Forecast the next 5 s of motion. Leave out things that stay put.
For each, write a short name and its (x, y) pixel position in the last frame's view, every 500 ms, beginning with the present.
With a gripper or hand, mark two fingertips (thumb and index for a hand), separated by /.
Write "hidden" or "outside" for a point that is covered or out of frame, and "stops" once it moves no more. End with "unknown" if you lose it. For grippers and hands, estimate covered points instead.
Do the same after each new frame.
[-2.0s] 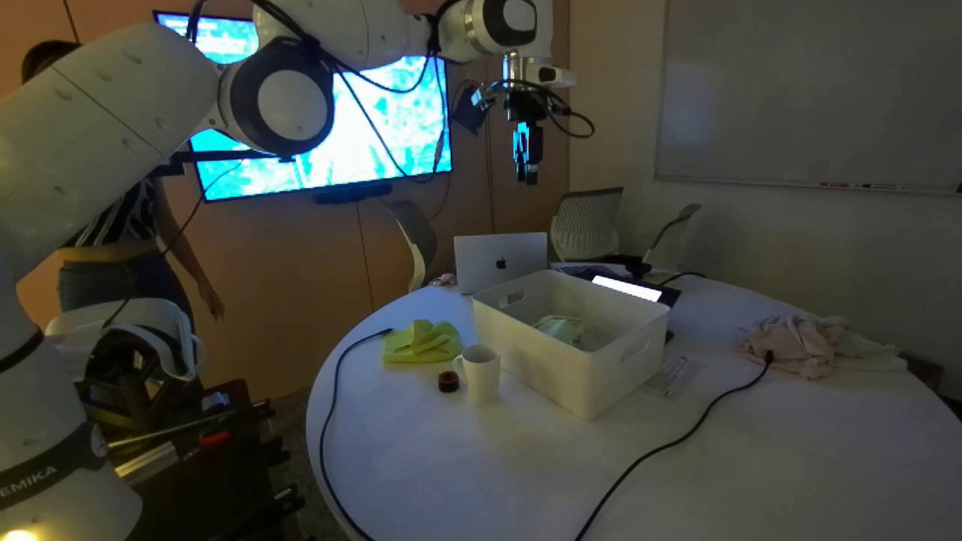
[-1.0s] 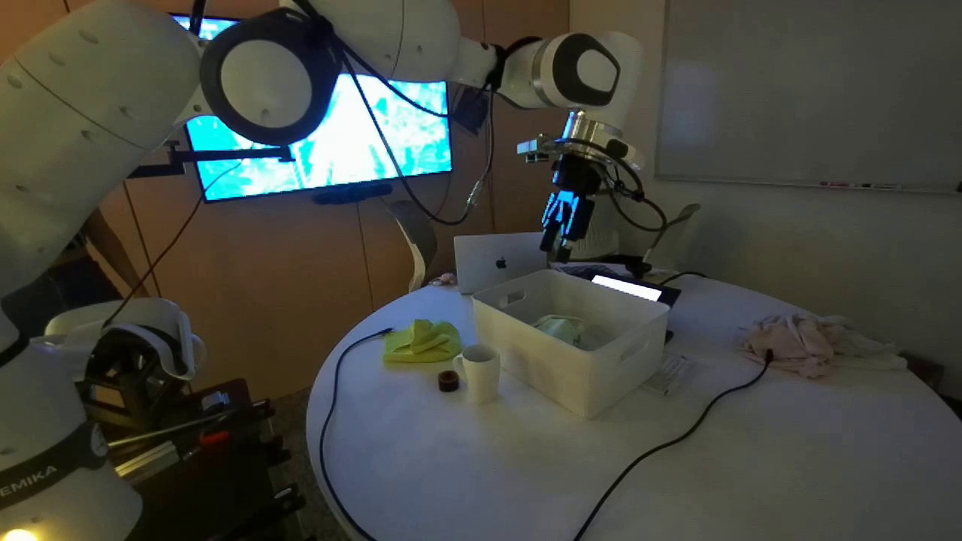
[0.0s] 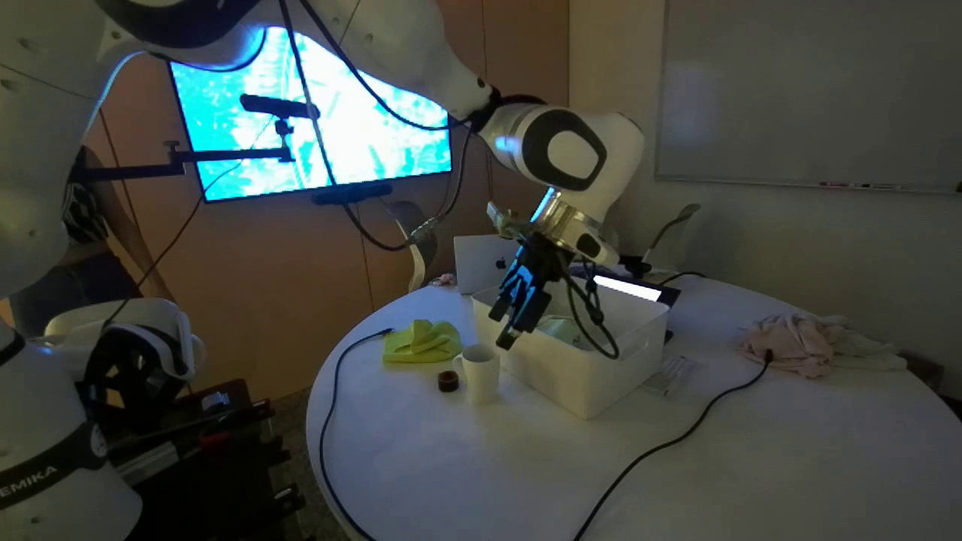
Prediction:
human hand on the right: outside (162, 296)/(171, 307) outside (165, 295)/(174, 306) (171, 298)/(180, 309) (178, 301)/(187, 312) stops
gripper: (504, 348)/(495, 323) (433, 384)/(428, 356) (395, 407)/(391, 377) (401, 382)/(396, 353) (412, 371)/(405, 344) (422, 376)/(415, 349) (427, 372)/(422, 346) (433, 378)/(429, 353) (436, 387)/(432, 363) (441, 391)/(437, 367) (441, 398)/(438, 375)

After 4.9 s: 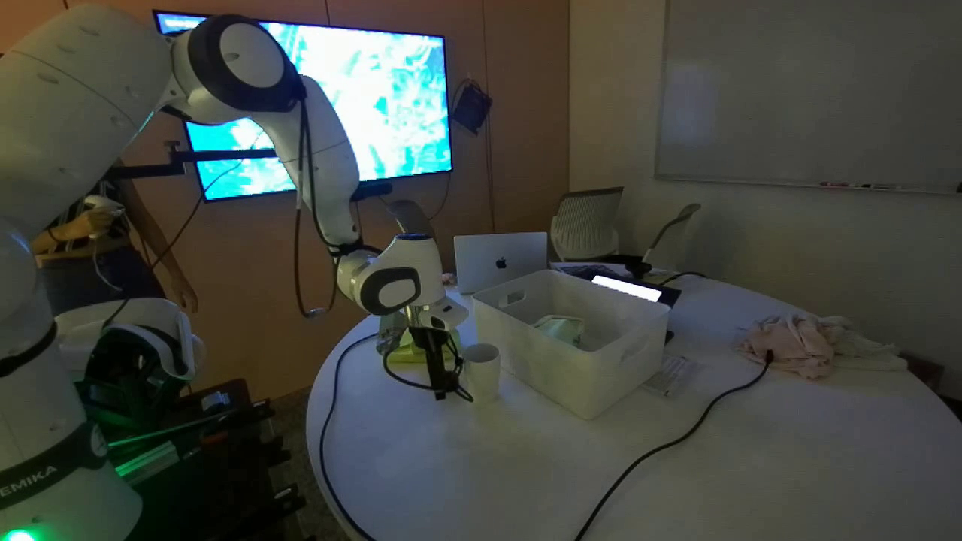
dark tape roll: (448, 382) (448, 382) (449, 382) (452, 384) (453, 388) (455, 390) (458, 390) (461, 386) (464, 383) (466, 371) (467, 344)
gripper: (441, 397)/(438, 374) (444, 399)/(442, 376) (449, 394)/(446, 371) (453, 399)/(451, 375) (454, 407)/(453, 383) (455, 412)/(455, 391) (460, 407)/(459, 399) (459, 407)/(459, 405) (462, 412)/(462, 410) (468, 376)/(467, 374) (467, 341)/(466, 340)

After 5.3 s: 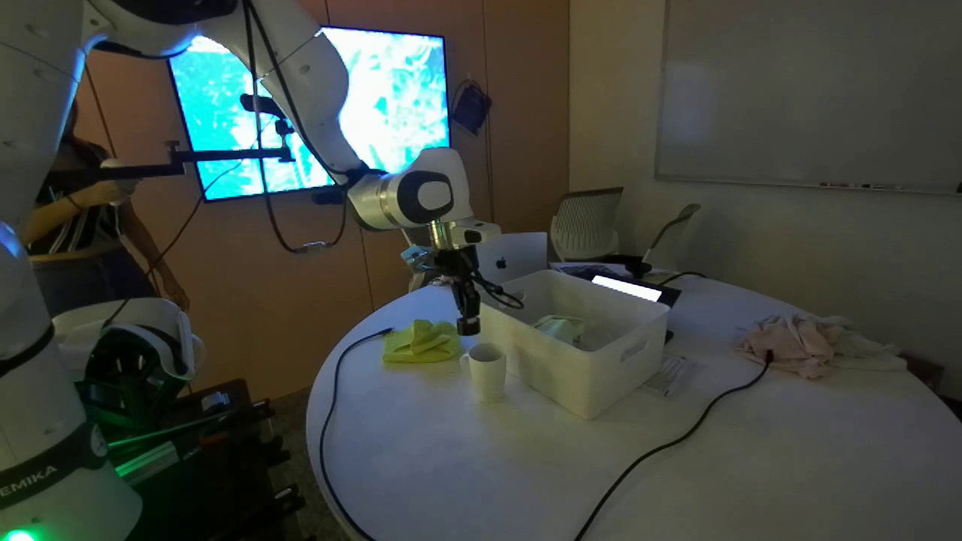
dark tape roll: (467, 326) (477, 336) (486, 345) (493, 353) hidden hidden hidden hidden hidden hidden hidden
human hand on the left: (120, 177)/(131, 185) (122, 183)/(133, 190) (125, 188)/(135, 196) (126, 192)/(137, 199) outside (119, 183)/(129, 191) (135, 190)/(146, 197) (150, 200)/(161, 207) (150, 205)/(161, 212) (146, 208)/(157, 215) (141, 210)/(153, 218)
gripper: (474, 333)/(472, 332) (488, 343)/(487, 341) (496, 356)/(495, 355) (502, 358)/(498, 355) (507, 355)/(494, 344) (472, 342)/(453, 330) (433, 348)/(416, 335) (414, 355)/(399, 342) (407, 359)/(391, 346) (408, 363)/(396, 352) (410, 362)/(404, 357)

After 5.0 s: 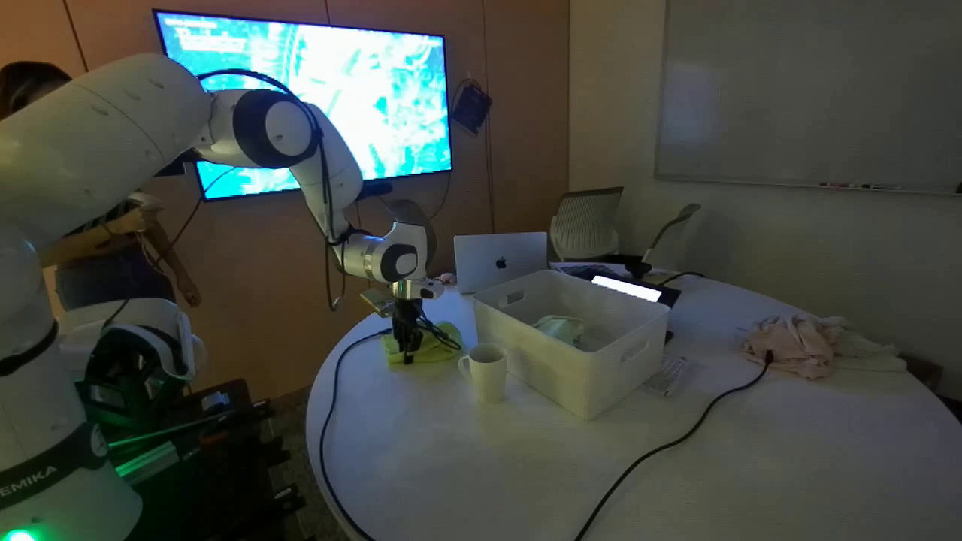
yellow cloth: (421, 344) (417, 354) (414, 370) (412, 387) (419, 398) (417, 404) (418, 403) (417, 404) (418, 402) (417, 385) (425, 353)
human hand on the left: (141, 210)/(153, 218) outside outside outside outside outside (90, 200)/(102, 209) (97, 203)/(108, 212) (104, 191)/(114, 199) (112, 164)/(123, 171) (110, 125)/(122, 132)
gripper: (410, 362)/(404, 357) (416, 369)/(414, 367) (408, 389)/(407, 387) (406, 407)/(405, 405) (419, 414)/(419, 411) (428, 406)/(427, 390) (434, 382)/(431, 358) (432, 381)/(429, 355) (439, 381)/(436, 364) (436, 350)/(435, 348) (440, 302)/(439, 300)

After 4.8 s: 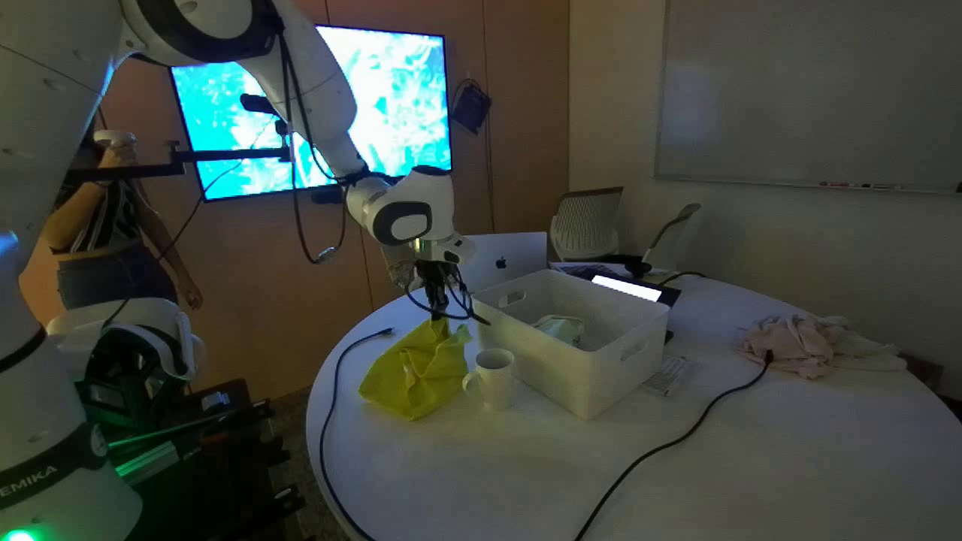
yellow cloth: (416, 371) (437, 326) (445, 307) (451, 289) (457, 271) (465, 248) (485, 235) (512, 226) (533, 285) (543, 313) (550, 323)
human hand on the left: (117, 146)/(129, 152) (99, 95)/(111, 102) (97, 83)/(109, 90) (96, 74)/(109, 80) (102, 64)/(115, 68) (129, 49)/(143, 54) (161, 47)/(174, 53) (195, 53)/(207, 59) outside outside outside
gripper: (437, 318)/(436, 317) (447, 276)/(447, 275) (460, 230)/(460, 229) (453, 218)/(452, 217) (452, 208)/(451, 207) (462, 184)/(462, 183) (482, 155)/(482, 154) (514, 151)/(513, 151) (535, 176)/(533, 175) (543, 187)/(534, 181) (527, 195)/(513, 189)

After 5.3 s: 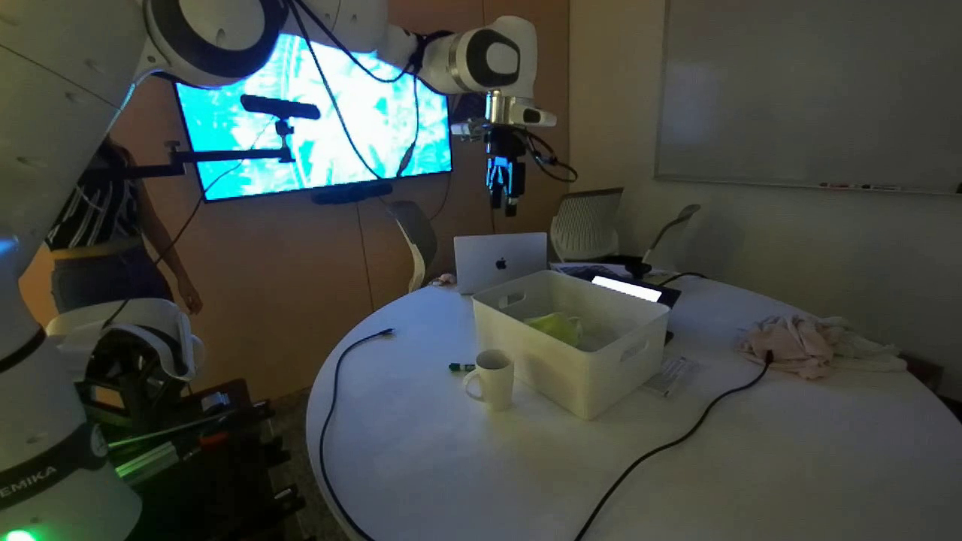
human hand on the left: outside outside (117, 170)/(129, 179) (126, 178)/(138, 187) (137, 189)/(149, 197) (146, 198)/(158, 206) (150, 202)/(162, 209) (154, 206)/(167, 213) (153, 210)/(165, 218) stops
gripper: (512, 216)/(497, 209) (481, 272)/(468, 261) (449, 310)/(436, 297) (440, 326)/(427, 313) (439, 339)/(427, 324) (446, 348)/(433, 334) (449, 352)/(435, 338) (455, 354)/(441, 341) (458, 358)/(444, 346) (460, 357)/(447, 345) (459, 365)/(448, 350)

